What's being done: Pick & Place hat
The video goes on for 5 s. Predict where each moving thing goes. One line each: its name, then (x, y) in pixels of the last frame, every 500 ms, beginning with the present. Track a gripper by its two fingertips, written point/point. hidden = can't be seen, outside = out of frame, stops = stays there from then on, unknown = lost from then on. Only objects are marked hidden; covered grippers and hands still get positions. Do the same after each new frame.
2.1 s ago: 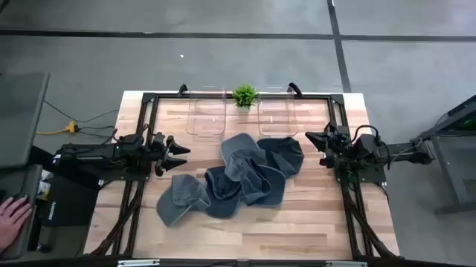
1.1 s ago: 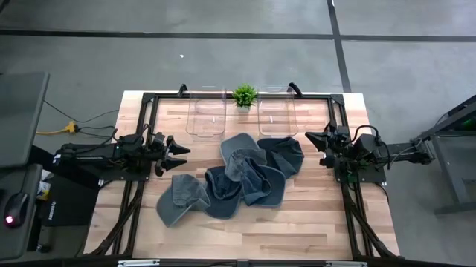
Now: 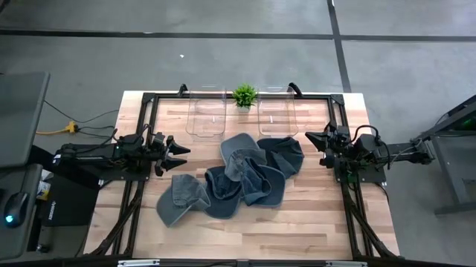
robot's right gripper: (306, 134)/(306, 134) (306, 134)/(306, 134) (306, 134)/(306, 134) (306, 134)/(306, 134) (306, 134)/(306, 134) (306, 134)/(306, 134) (306, 135)/(306, 135) (302, 145)/(302, 145) (301, 150)/(301, 147) (302, 151)/(302, 145) (305, 147)/(305, 140)

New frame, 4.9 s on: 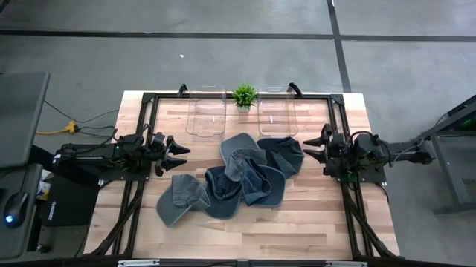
robot's right gripper: (304, 150)/(304, 143) (299, 147)/(299, 138) (283, 154)/(283, 145) (273, 160)/(274, 152) (271, 173)/(271, 165) (269, 177)/(270, 170) (268, 172)/(270, 165) (267, 171)/(268, 165) (267, 176)/(267, 170) (267, 175)/(267, 173) (267, 175)/(267, 174)

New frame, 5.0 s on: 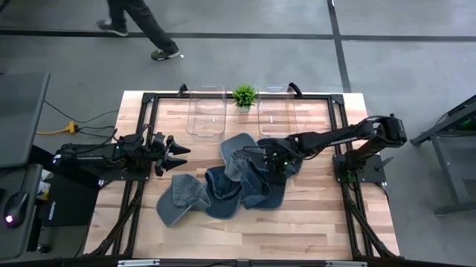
navy denim cap: (263, 185) (260, 184) (260, 133) (265, 124) (270, 114) (276, 105) (277, 109) stops
robot's right gripper: (267, 175)/(267, 174) (273, 172)/(273, 172) (283, 133)/(283, 133) (291, 109)/(291, 109) (291, 102)/(291, 102) (289, 109)/(289, 109) (289, 113)/(291, 113) (288, 112)/(292, 112) (288, 110)/(295, 109) (280, 126)/(285, 120) (283, 153)/(285, 143)

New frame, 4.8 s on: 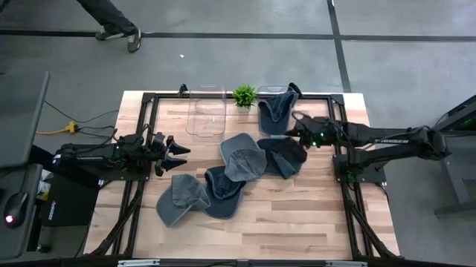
robot's right gripper: (279, 144)/(283, 135) (290, 167)/(291, 156) (296, 186)/(296, 175) (287, 183)/(288, 172) (284, 183)/(284, 173) (281, 181)/(281, 172) (280, 180)/(280, 174) (280, 177)/(281, 172) (281, 176)/(281, 175) (284, 177)/(284, 177) (290, 182)/(290, 181)

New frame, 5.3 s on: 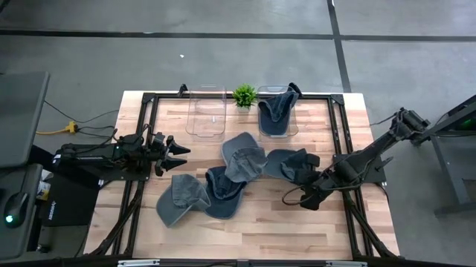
dark teal cap: (289, 165) (289, 174) (285, 173) (283, 147) (282, 119) (284, 102) (279, 101) (280, 107) (279, 109) stops
robot's right gripper: (295, 183)/(295, 183) (309, 199)/(308, 199) (302, 186)/(302, 186) (300, 160)/(300, 160) (298, 130)/(298, 130) (300, 110)/(300, 110) (293, 111)/(293, 111) (296, 115)/(296, 115) (293, 118)/(293, 117) (291, 117)/(288, 114) (290, 112)/(288, 106)

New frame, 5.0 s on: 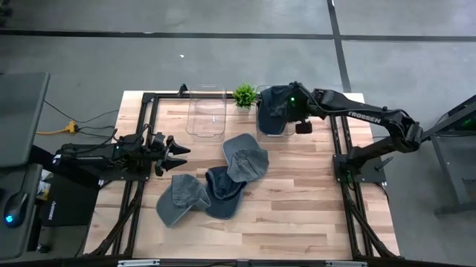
robot's right gripper: (290, 112)/(288, 106) (288, 112)/(290, 106) (286, 110)/(287, 104) (286, 114)/(286, 101) (290, 112)/(298, 101) (290, 108)/(293, 108) (287, 108)/(288, 108) (282, 113)/(282, 113) (278, 114)/(278, 114) (274, 122)/(274, 122) (277, 160)/(277, 160)

